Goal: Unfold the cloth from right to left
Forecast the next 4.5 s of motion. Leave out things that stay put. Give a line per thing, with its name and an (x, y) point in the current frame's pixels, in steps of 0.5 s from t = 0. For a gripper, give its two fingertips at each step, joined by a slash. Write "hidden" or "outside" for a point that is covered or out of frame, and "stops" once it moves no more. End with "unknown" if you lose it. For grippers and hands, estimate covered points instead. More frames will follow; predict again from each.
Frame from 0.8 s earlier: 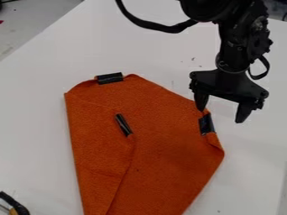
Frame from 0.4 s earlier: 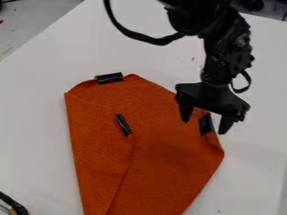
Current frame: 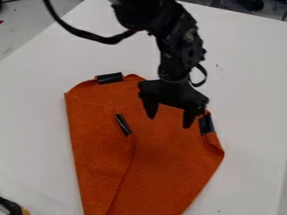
orange cloth: (139, 147) (139, 147) (139, 147) (140, 147) (141, 147) (142, 147) (141, 147) (137, 148) (128, 152) (123, 153)
black robot gripper: (152, 118)/(186, 128) (126, 119)/(159, 128) (122, 124)/(152, 133) (122, 128)/(145, 134) (125, 130)/(138, 133) (125, 131)/(129, 130) (100, 133)/(104, 133) (61, 151)/(65, 150) (38, 161)/(43, 160) (5, 152)/(22, 153)

